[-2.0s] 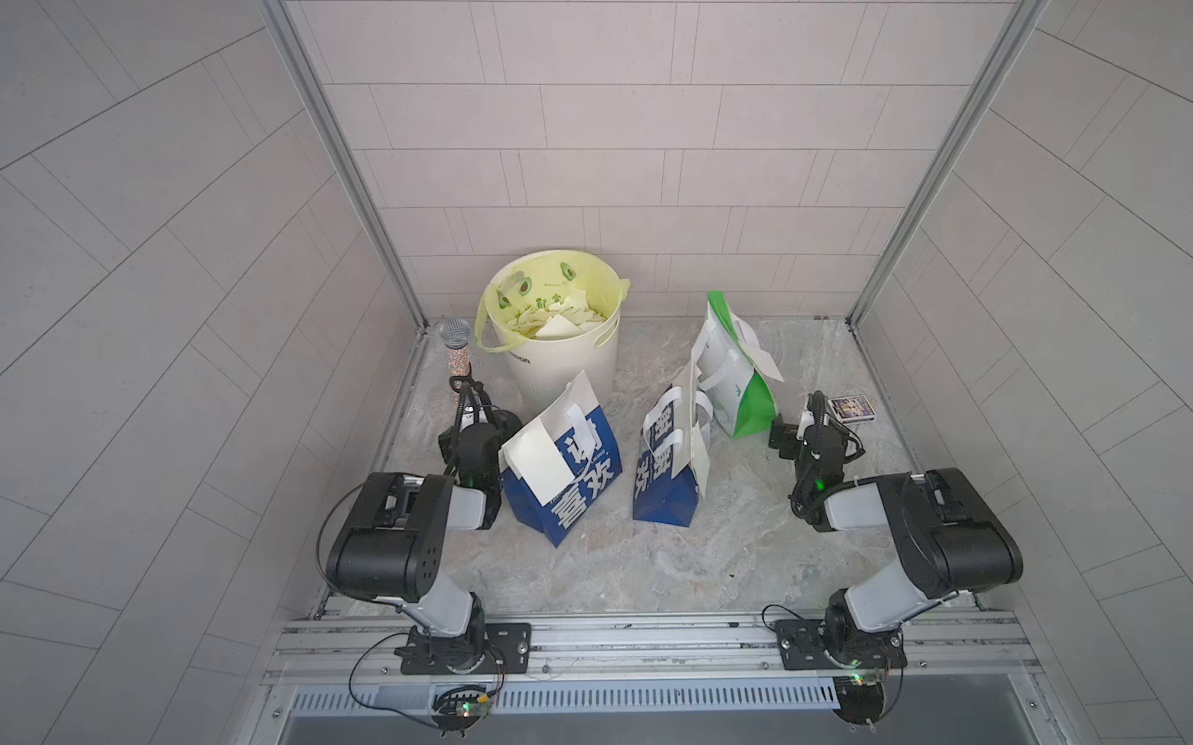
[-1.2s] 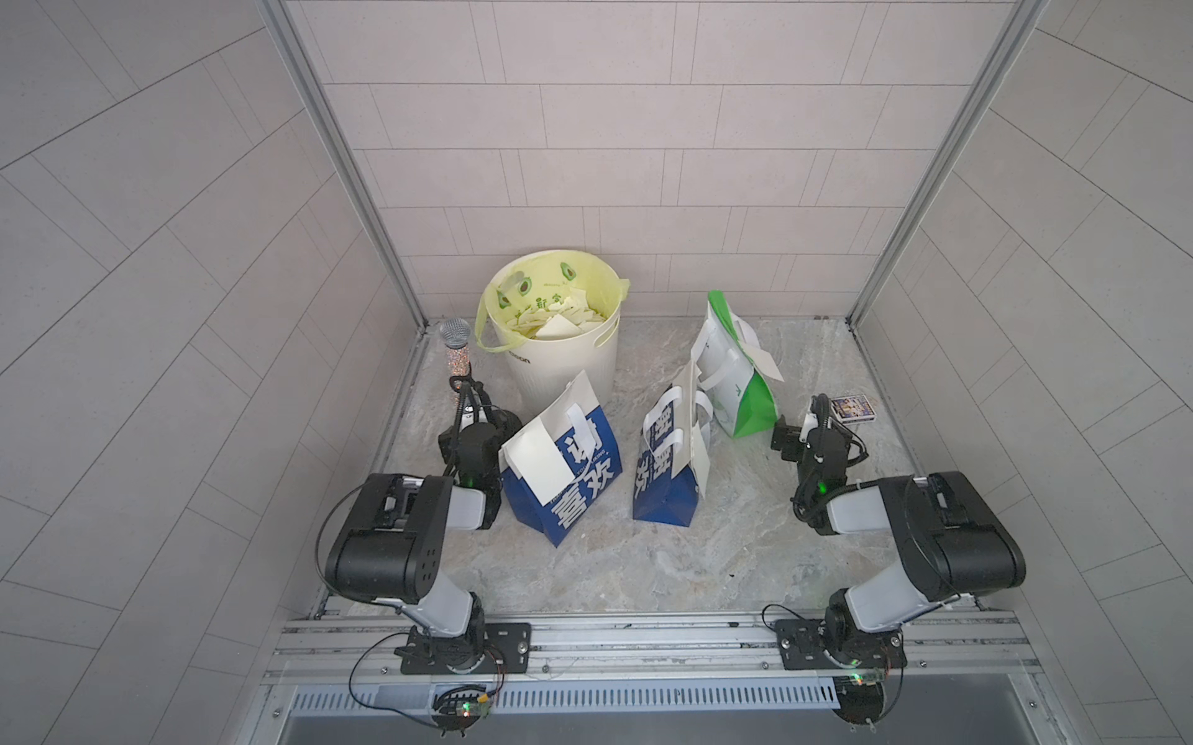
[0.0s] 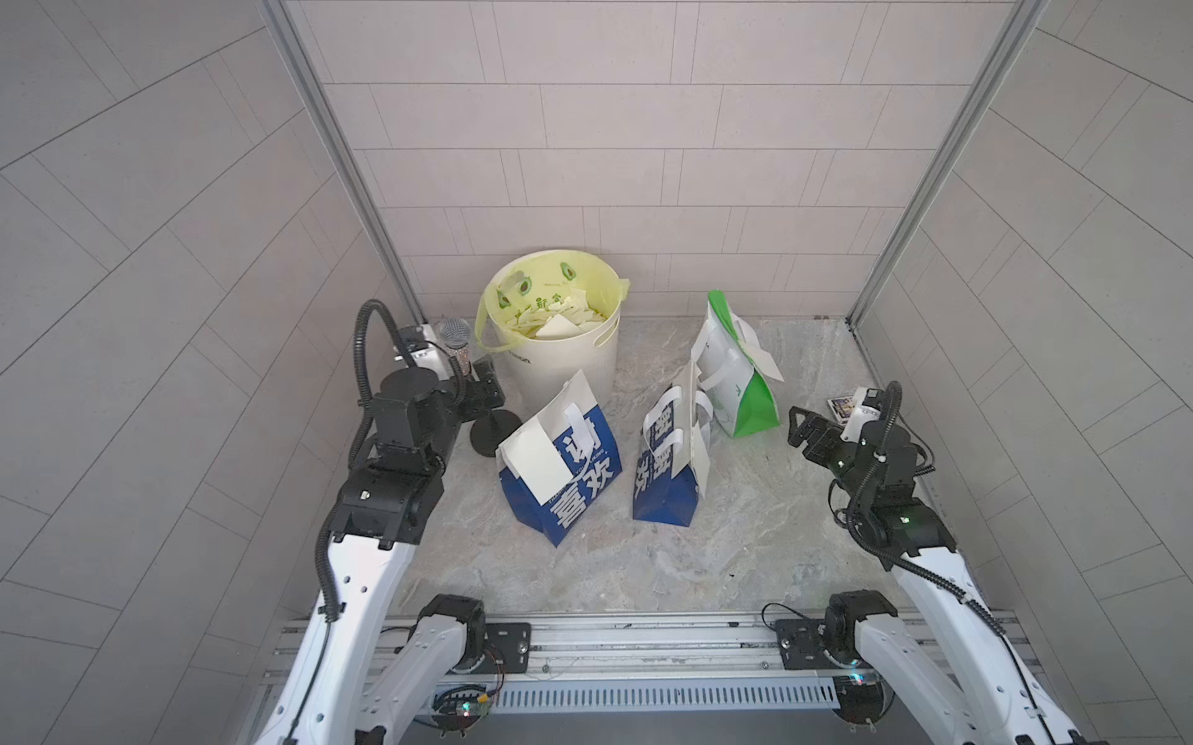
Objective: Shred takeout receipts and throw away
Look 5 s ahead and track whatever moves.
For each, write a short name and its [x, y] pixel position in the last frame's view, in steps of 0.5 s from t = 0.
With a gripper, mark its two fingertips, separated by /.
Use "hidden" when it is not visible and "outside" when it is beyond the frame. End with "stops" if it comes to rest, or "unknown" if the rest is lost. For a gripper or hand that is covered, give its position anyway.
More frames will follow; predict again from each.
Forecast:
blue and white takeout bag: [669, 453] [669, 453] [669, 453] [671, 454] [683, 458] [692, 460] [695, 451] [701, 447] [684, 438] [684, 445] [677, 447]
left gripper: [481, 372]/[500, 389] [637, 371]/[641, 388] [695, 380]/[707, 395] [686, 391]/[704, 400] [698, 392]/[707, 398] [706, 391]/[710, 395] [706, 383]/[710, 387] [703, 380]/[706, 384] [693, 379]/[697, 382] stops
right gripper: [790, 410]/[792, 432] [785, 401]/[791, 430] [790, 413]/[796, 445] [782, 426]/[789, 453] [740, 451]/[756, 453] [705, 472]/[727, 454] [695, 476]/[719, 462] [701, 471]/[716, 466] [703, 478]/[708, 474] [700, 466]/[704, 462] [706, 456]/[710, 453]

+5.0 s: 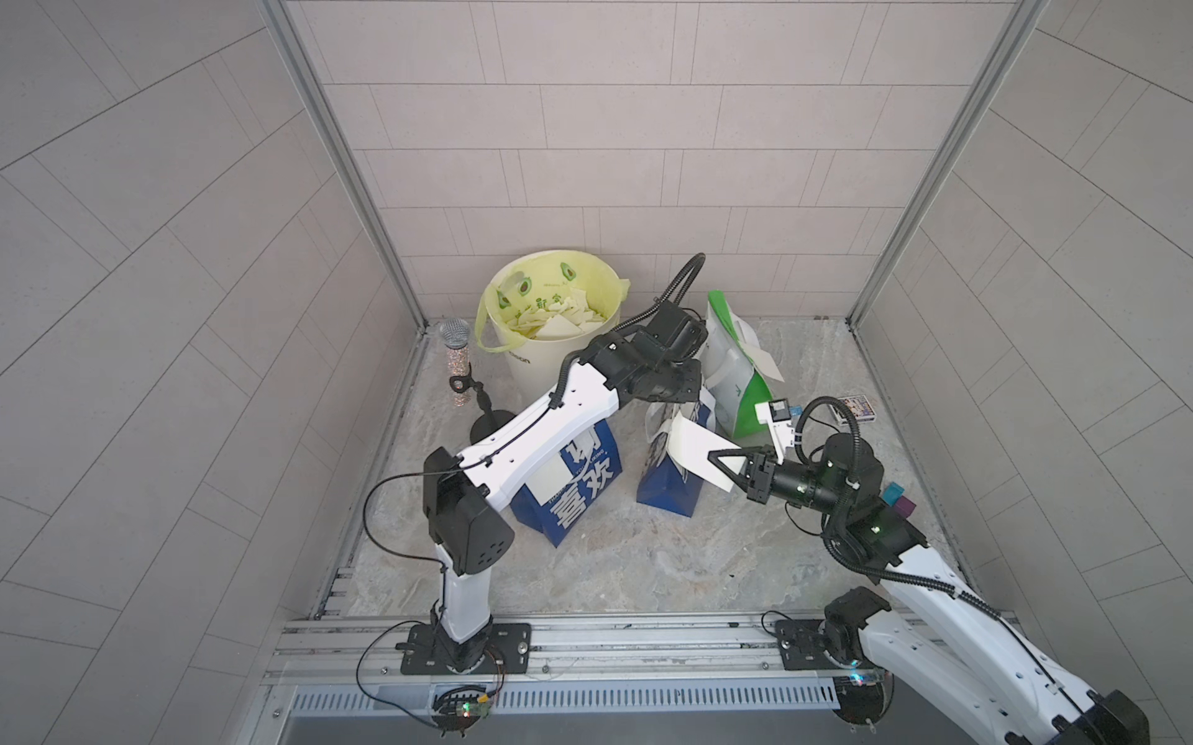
long white paper receipt: [706, 453] [712, 449] [719, 449] [722, 451] [733, 448] [721, 422] [701, 397] [692, 391] stops
left gripper: [688, 386]/[692, 389] [678, 389]/[682, 393] [678, 389]/[682, 393] [684, 375]/[687, 381] [699, 339]/[700, 351] [678, 347]/[676, 356] [681, 358]/[679, 366] stops
right gripper: [706, 456]/[710, 453] [712, 453]/[716, 451] [718, 454]/[721, 453] [730, 458]/[732, 454] [738, 457]/[740, 453] [722, 427]/[724, 423] [709, 402]/[711, 398] [701, 397]/[702, 393] [695, 385]/[697, 381] [690, 378]/[692, 374] [686, 378]/[688, 374]

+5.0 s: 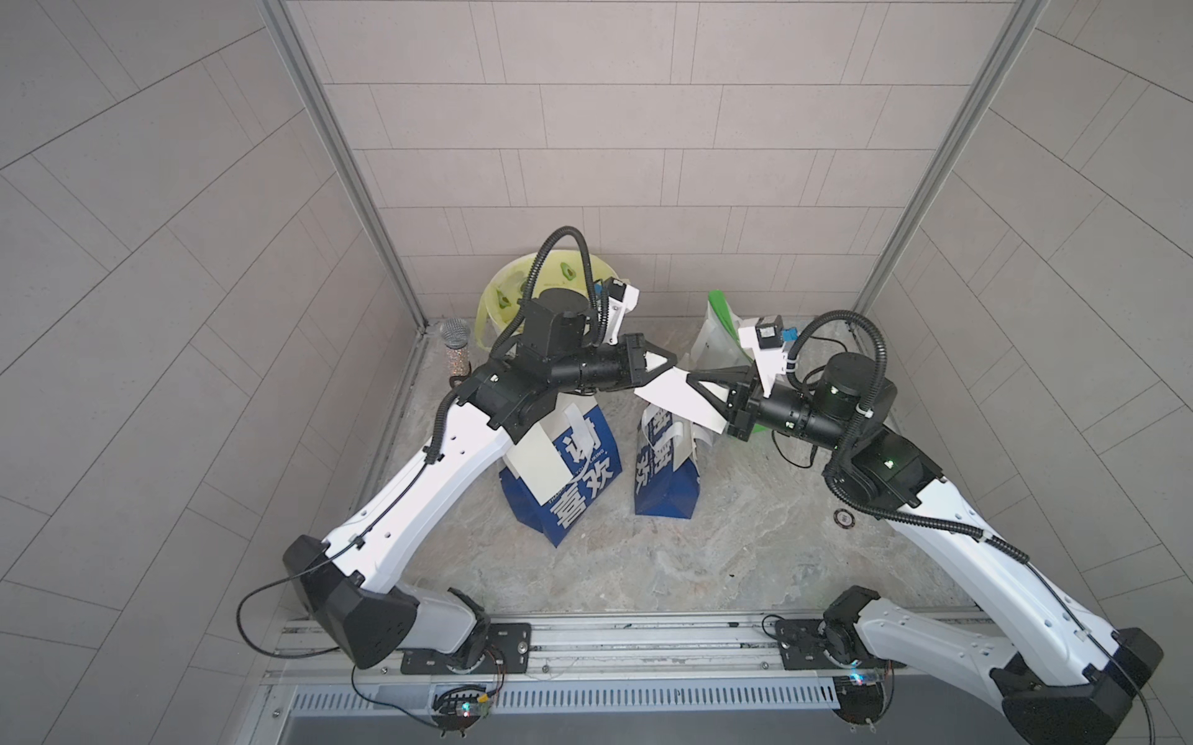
long white paper receipt: [682, 393] [697, 386] [716, 382] [712, 384] [684, 387] [667, 380] [662, 374] [663, 373] [662, 374] [661, 385] [666, 386]
left gripper: [675, 358]/[675, 361] [630, 333]/[630, 337] [570, 289]/[574, 292] [558, 282]/[581, 284] [621, 326]/[621, 335] [638, 361]/[654, 384] [649, 378]/[649, 382] [647, 377]/[647, 380] [638, 364]/[656, 386] [649, 351]/[661, 369] [651, 352]/[653, 359]
right gripper: [686, 378]/[688, 374] [699, 371]/[703, 367] [718, 365]/[721, 361] [714, 365]/[716, 361] [682, 369]/[684, 365] [665, 359]/[669, 356] [660, 361]/[662, 358] [672, 360]/[674, 356] stops

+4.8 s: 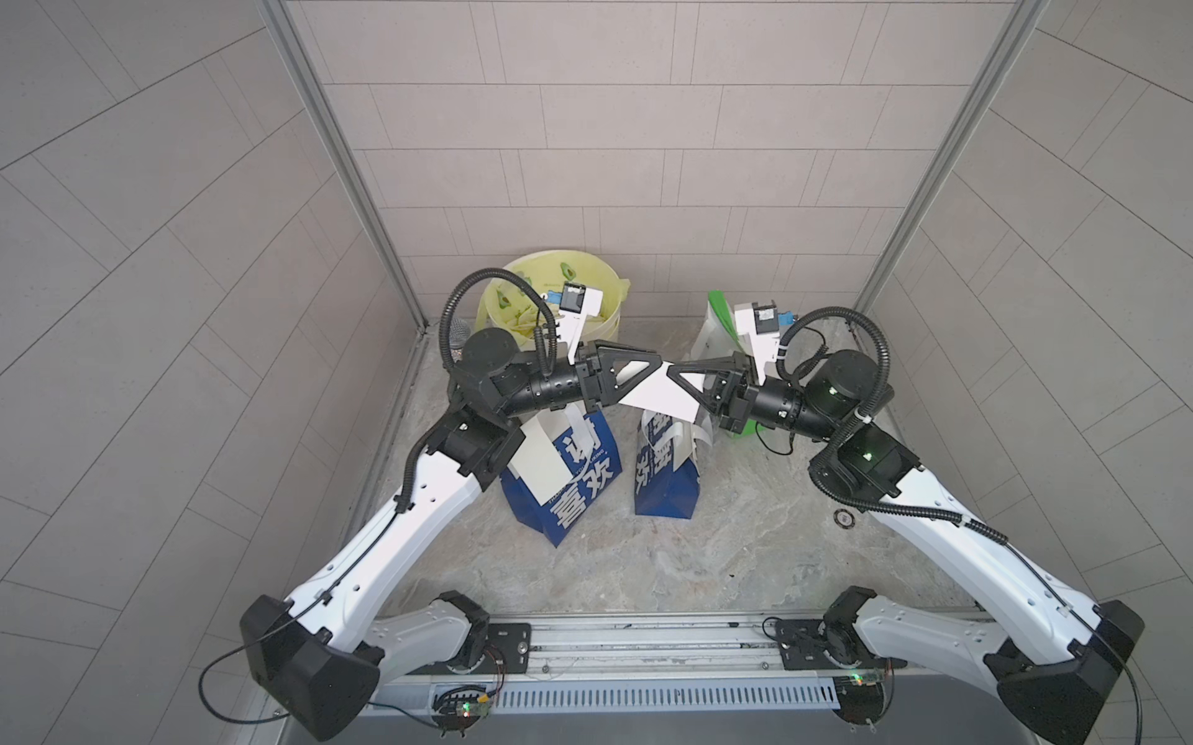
long white paper receipt: [660, 389] [674, 381] [689, 372] [696, 378] [701, 385] [686, 373] [668, 357] [652, 338] hidden hidden [576, 317]
left gripper: [660, 356]/[662, 363] [637, 346]/[639, 352] [614, 335]/[616, 341] [595, 313]/[598, 318] [576, 287]/[592, 289] [598, 310]/[622, 317] [630, 342]/[646, 353] [643, 345]/[644, 351] [600, 305]/[604, 308] [573, 299]/[590, 303] [553, 341]/[575, 347]
right gripper: [665, 371]/[669, 367] [675, 364]/[678, 360] [684, 357]/[688, 353] [689, 362]/[693, 358] [693, 367]/[696, 363] [679, 354]/[682, 350] [663, 340]/[667, 335] [658, 333]/[666, 325] [681, 350]/[705, 333] [701, 362]/[727, 346] [697, 370]/[723, 352]

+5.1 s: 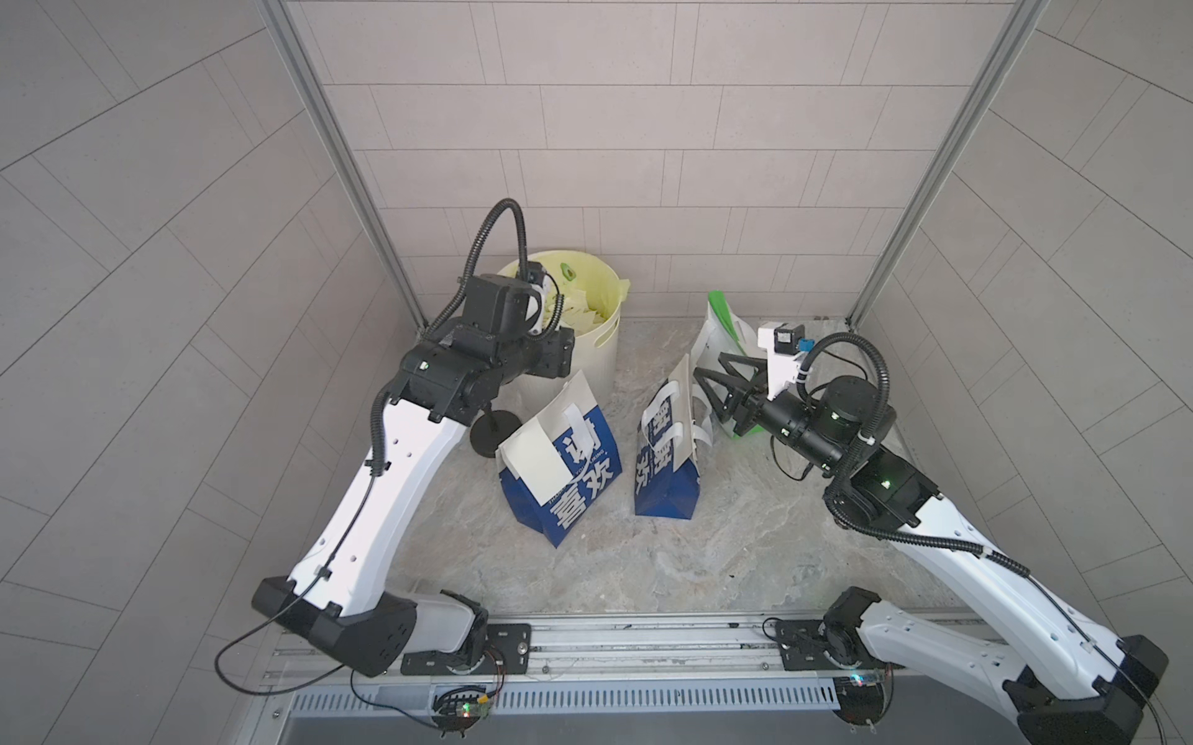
blue and white takeout bag: [561, 462] [561, 462] [560, 461] [559, 460] [583, 455] [587, 452] [586, 450] [583, 450] stops
white paper receipt: [537, 462] [537, 462] [539, 463] [541, 464] [564, 472] stops
left gripper: [548, 354]/[569, 361] [557, 399]/[578, 408] [561, 398]/[574, 404] [565, 397]/[570, 400] [568, 391]/[570, 396] stops
right gripper: [693, 372]/[719, 354] [680, 372]/[705, 356] [678, 373]/[699, 358] [675, 374]/[693, 359] [617, 441]/[627, 418] [590, 468]/[597, 447] [583, 476]/[592, 458] [589, 477]/[600, 460] [581, 481]/[589, 471] [572, 481]/[576, 477] [569, 475]/[572, 471]

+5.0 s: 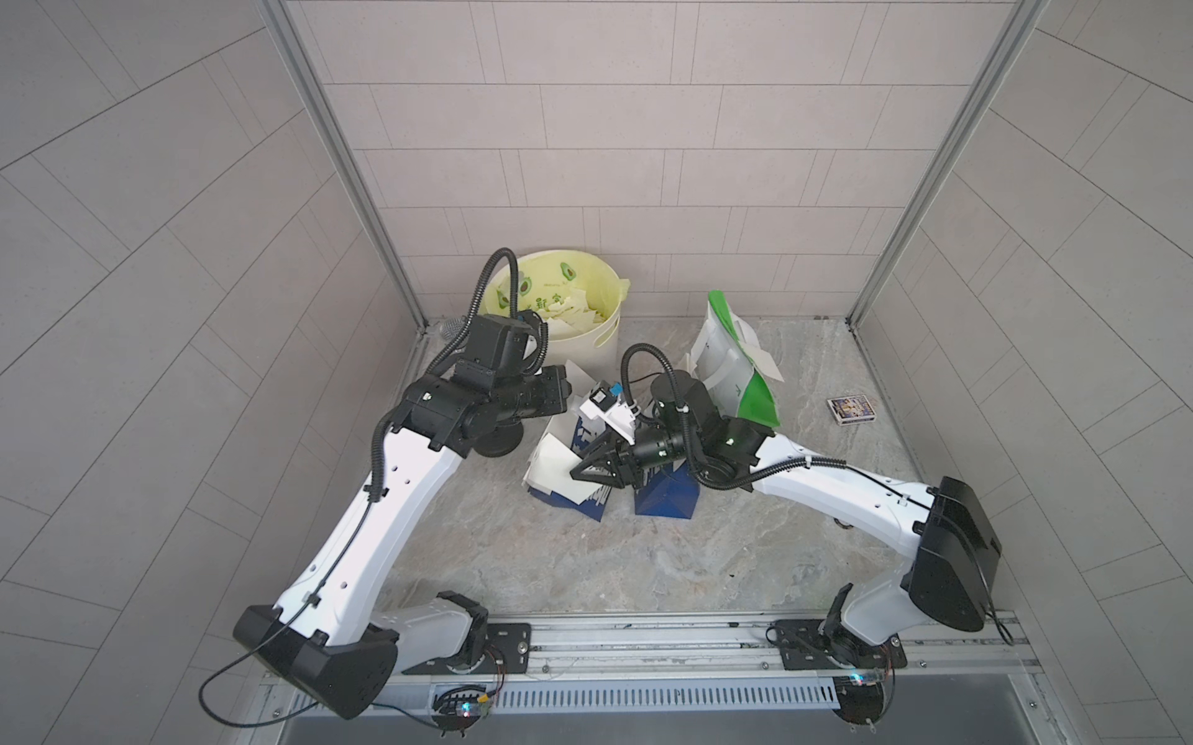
white paper receipt: [565, 469] [570, 473] [584, 497] [613, 465] [628, 446] [624, 436] [630, 415] [642, 412] [649, 406] stops
left gripper: [569, 386]/[570, 391] [567, 386]/[569, 391] [562, 397]/[565, 402] [583, 370]/[581, 386] [616, 366]/[624, 376] [619, 387]/[632, 400] [645, 395]/[645, 399] [648, 384]/[648, 389] [652, 377]/[652, 381] [648, 369]/[648, 372] [647, 367]/[647, 371]
right gripper: [569, 475]/[572, 471] [569, 473]/[572, 469] [577, 488]/[579, 484] [615, 460]/[617, 456] [631, 442]/[635, 438] [628, 434]/[630, 430] [626, 432]/[641, 413] [662, 399]/[672, 378] [663, 390]/[670, 375] [656, 385]/[666, 370] [652, 384]/[658, 378]

